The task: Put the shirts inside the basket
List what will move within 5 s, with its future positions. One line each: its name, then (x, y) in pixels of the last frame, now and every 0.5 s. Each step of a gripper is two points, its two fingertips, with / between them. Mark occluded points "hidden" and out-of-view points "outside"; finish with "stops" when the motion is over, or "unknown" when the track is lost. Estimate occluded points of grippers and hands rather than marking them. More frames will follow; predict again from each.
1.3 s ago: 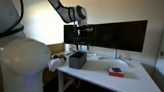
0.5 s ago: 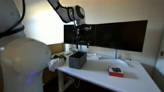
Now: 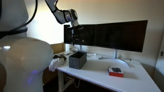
gripper: (83, 44)/(74, 46) (75, 45)/(68, 46) (66, 45)/(60, 46) (62, 46)/(56, 47) (62, 47)/(56, 48) (59, 51)/(53, 52) (60, 54)/(54, 56) (58, 57)/(54, 59) (57, 58)/(56, 58) (57, 57)/(56, 58) (58, 51)/(57, 51)

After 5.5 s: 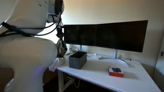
olive green shirt: (61, 49) (66, 45) (74, 38) (76, 37) (78, 37) (80, 37) (80, 39) (79, 43) (78, 46) (76, 49) (76, 52)
gripper: (62, 40)/(61, 41) (68, 30)/(67, 30) (75, 20)/(74, 20) (79, 14)/(78, 14) (80, 13)/(80, 14) (82, 15)/(81, 16) (81, 19)/(80, 19) (79, 25)/(78, 25) (76, 32)/(75, 32) (75, 37)/(74, 37) (76, 44)/(74, 44)

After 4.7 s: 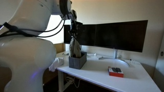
olive green shirt: (76, 51) (76, 54) (76, 57) (75, 56) (75, 56) (75, 56) (75, 56) (75, 56) (76, 56) (77, 56) (77, 56)
gripper: (75, 40)/(74, 39) (77, 49)/(76, 49) (78, 59)/(75, 59) (78, 57)/(72, 58) (79, 47)/(73, 48) (77, 46)/(71, 48) (77, 49)/(72, 50) (76, 53)/(71, 55) (76, 54)/(73, 55) (75, 53)/(75, 53) (77, 53)/(77, 53)

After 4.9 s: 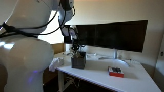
gripper: (77, 53)/(76, 53) (81, 55)/(81, 55) (78, 58)/(78, 58) (78, 59)/(76, 59) (80, 50)/(75, 51) (71, 46)/(66, 47) (61, 51)/(55, 52) (57, 54)/(52, 55) (57, 58)/(53, 60) (56, 62)/(52, 64) (57, 62)/(55, 63)

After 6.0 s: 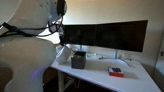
white shirt: (63, 55) (69, 47) (75, 37) (78, 36) (80, 35) (79, 40) (77, 48) (77, 55) (76, 57) (74, 58) (74, 58)
gray fabric basket: (79, 60) (79, 60) (79, 60) (79, 60) (79, 60) (79, 60) (79, 60) (78, 61) (77, 61) (76, 62) (75, 62)
gripper: (65, 48)/(64, 48) (72, 38)/(71, 38) (76, 27)/(75, 28) (80, 21)/(79, 21) (81, 23)/(80, 24) (80, 30)/(79, 30) (79, 42)/(78, 43) (78, 56)/(76, 56) (76, 59)/(75, 60) (74, 64)/(72, 64) (73, 65)/(71, 65)

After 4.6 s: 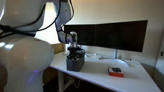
gripper: (73, 65)/(72, 65) (73, 65)/(71, 65) (76, 62)/(70, 62) (79, 53)/(72, 54) (75, 48)/(69, 50) (72, 50)/(65, 51) (71, 52)/(64, 52) (70, 54)/(65, 54) (69, 55)/(67, 55) (69, 55)/(68, 55) (74, 51)/(73, 51)

